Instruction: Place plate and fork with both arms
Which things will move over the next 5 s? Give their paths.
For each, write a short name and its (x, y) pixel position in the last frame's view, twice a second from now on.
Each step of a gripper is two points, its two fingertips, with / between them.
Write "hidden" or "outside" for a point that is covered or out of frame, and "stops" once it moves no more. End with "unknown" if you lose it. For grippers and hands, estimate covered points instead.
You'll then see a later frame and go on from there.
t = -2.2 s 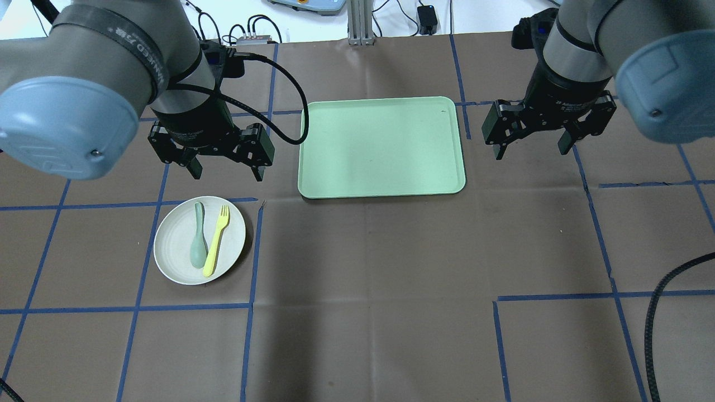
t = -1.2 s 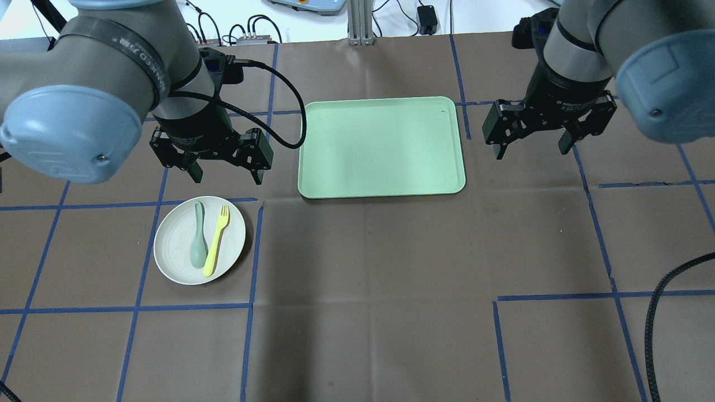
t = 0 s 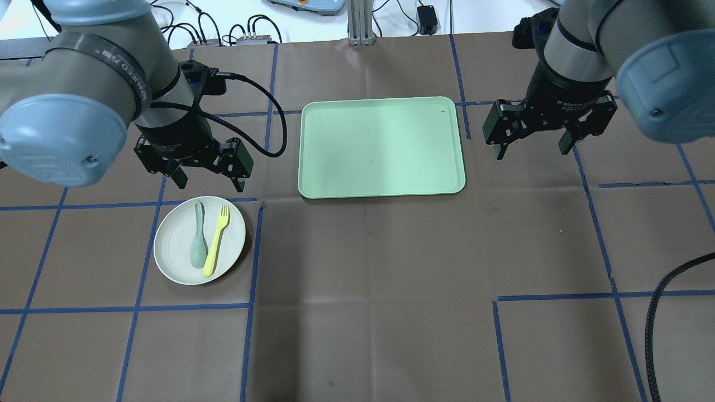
white round plate: (200, 240) (200, 240) (200, 240) (200, 240) (200, 240) (200, 240) (205, 237) (215, 233) (265, 205) (320, 174) (358, 152)
yellow plastic fork: (217, 240) (217, 240) (217, 240) (217, 240) (217, 240) (217, 240) (222, 237) (232, 233) (280, 206) (333, 175) (369, 153)
grey-green plastic spoon: (199, 236) (199, 236) (199, 236) (199, 236) (199, 236) (199, 236) (204, 233) (213, 228) (261, 202) (314, 172) (351, 150)
robot's left gripper: (187, 184)/(239, 187) (163, 205)/(211, 206) (135, 228)/(176, 229) (132, 237)/(167, 235) (141, 242)/(172, 240) (151, 244)/(171, 243) (162, 245)/(169, 244) (174, 237)/(176, 237) (214, 216)/(216, 215) (278, 179)/(280, 179) (320, 152)/(322, 152)

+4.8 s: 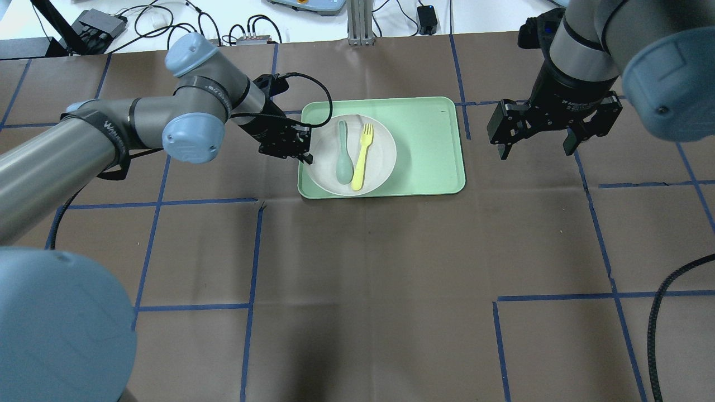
white round plate: (351, 155) (366, 148) (370, 143) stops
yellow plastic fork: (362, 156) (377, 149) (380, 145) stops
grey-green plastic spoon: (344, 153) (359, 147) (363, 142) stops
robot's left gripper: (306, 160)/(308, 159) (327, 150)/(329, 149) (330, 141)/(331, 141) (325, 145)/(337, 141) (285, 153)/(322, 145) (217, 178)/(267, 175) (171, 194)/(229, 196) (171, 196)/(229, 198) (176, 198)/(233, 200) (180, 201)/(235, 202) (182, 202)/(237, 204)
robot's right gripper: (505, 153)/(564, 149) (505, 153)/(565, 150) (506, 153)/(565, 150) (506, 154)/(565, 150) (503, 151)/(562, 148) (500, 144)/(559, 140) (489, 129)/(545, 126) (422, 122)/(472, 120) (377, 127)/(418, 125) (379, 135)/(402, 135) (378, 141)/(400, 141)

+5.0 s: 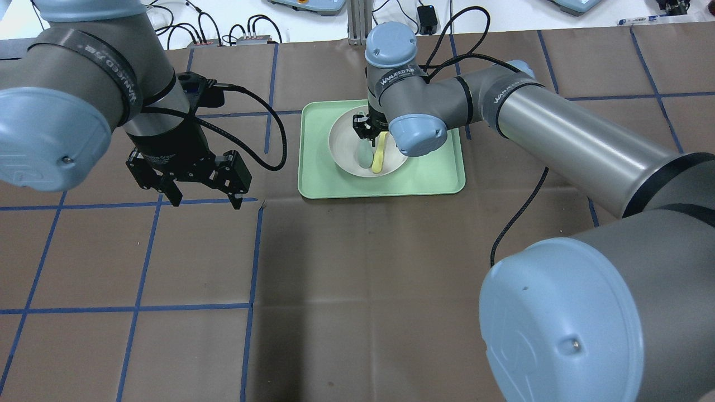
yellow plastic fork: (381, 143) (381, 143) (381, 143) (381, 143) (380, 140) (381, 134) (391, 127) (433, 131) (439, 140) stops
robot's right gripper: (378, 141)/(399, 142) (376, 144)/(398, 144) (376, 147)/(397, 147) (376, 148)/(395, 149) (380, 148)/(387, 148) (372, 137)/(380, 137) (390, 134)/(398, 134) (434, 138)/(442, 138) (437, 147)/(446, 147) (430, 137)/(464, 135) (455, 126)/(499, 121)

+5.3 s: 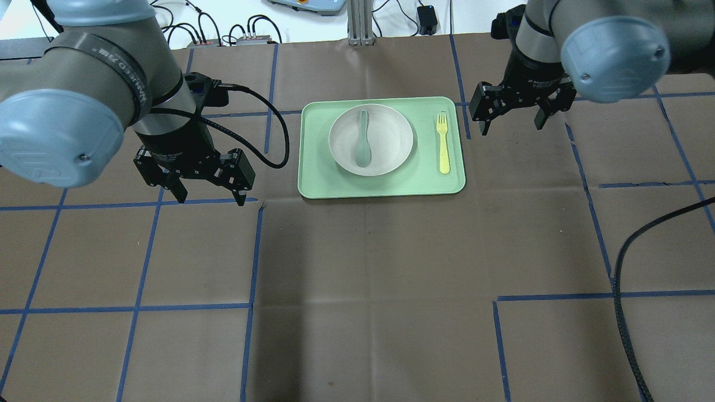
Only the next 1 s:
robot's right gripper: (486, 130)/(537, 125) (505, 146)/(564, 140) (503, 155)/(562, 150)

